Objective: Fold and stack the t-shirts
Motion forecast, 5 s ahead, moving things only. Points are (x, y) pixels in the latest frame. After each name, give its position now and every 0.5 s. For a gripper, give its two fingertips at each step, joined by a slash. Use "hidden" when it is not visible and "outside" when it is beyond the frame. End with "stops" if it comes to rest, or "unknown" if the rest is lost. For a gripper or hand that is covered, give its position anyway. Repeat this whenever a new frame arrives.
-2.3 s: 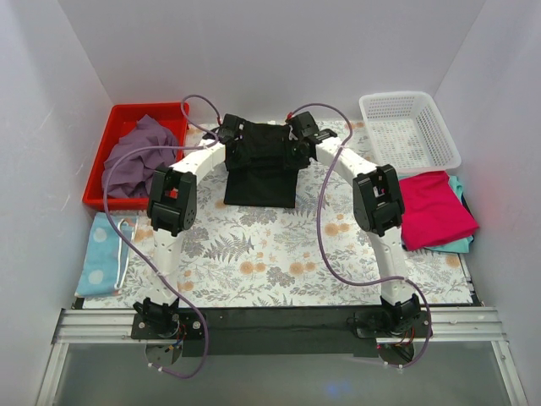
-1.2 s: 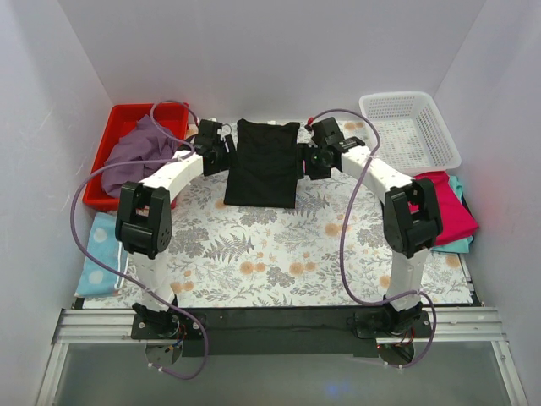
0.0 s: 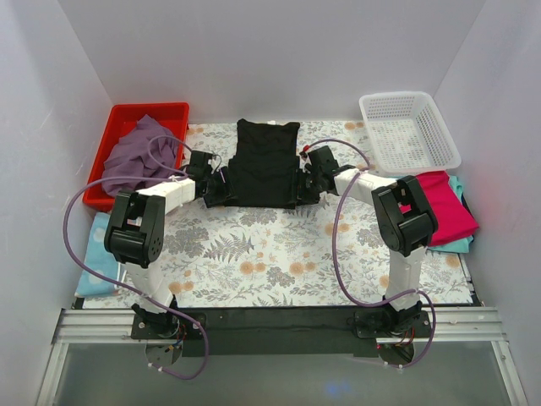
black t-shirt: (263, 165) (263, 168) (265, 189) (264, 198) (263, 189) (263, 188) (263, 184) (263, 184) (263, 183) (266, 175) (265, 174)
robot's left gripper: (226, 204)/(240, 197) (233, 209)/(235, 208) (227, 224)/(229, 223) (227, 234)/(229, 233) (224, 193)/(226, 192) (228, 174)/(230, 173) (222, 170)/(240, 161) (223, 160)/(242, 151) (241, 174)/(250, 170) (232, 162)/(242, 158) (214, 156)/(224, 151)
robot's right gripper: (284, 202)/(295, 204) (289, 209)/(289, 209) (299, 230)/(299, 230) (306, 232)/(306, 232) (302, 200)/(302, 200) (295, 173)/(295, 173) (292, 157)/(300, 157) (290, 163)/(299, 163) (281, 174)/(289, 174) (289, 162)/(296, 163) (299, 158)/(306, 160)

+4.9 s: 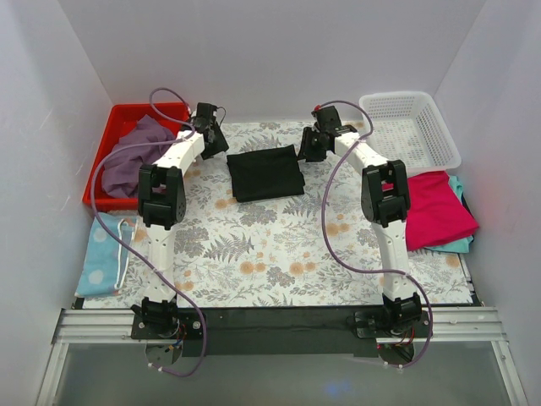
black t-shirt: (265, 174) (265, 174) (265, 174) (265, 174) (265, 176) (298, 206) (361, 214) (400, 211) (418, 213) (436, 216) (438, 216)
robot's left gripper: (213, 156)/(224, 151) (206, 162)/(220, 155) (204, 183)/(217, 175) (210, 189)/(221, 182) (217, 191)/(228, 184) (215, 194)/(226, 188) (217, 194)/(227, 188) (218, 194)/(228, 188) (219, 194)/(229, 188) (220, 194)/(230, 188) (219, 194)/(235, 185)
robot's right gripper: (298, 158)/(306, 160) (291, 163)/(308, 165) (286, 174)/(300, 175) (280, 173)/(291, 175) (285, 179)/(285, 179) (321, 212)/(321, 212) (387, 212)/(387, 212) (434, 202)/(434, 202) (458, 209)/(458, 209) (466, 213)/(471, 215) (467, 201)/(485, 211)

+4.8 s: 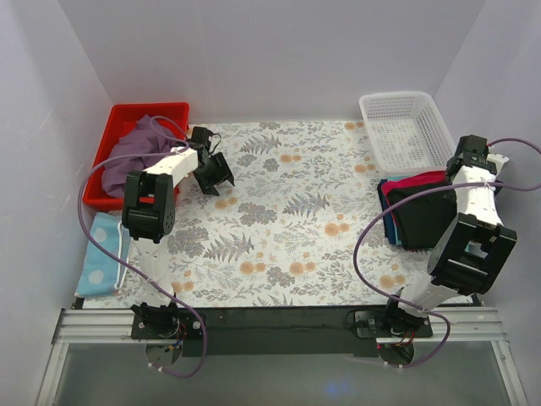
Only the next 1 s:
robot's right gripper: (462, 208)/(480, 217) (456, 189)/(476, 199) (387, 176)/(413, 179)

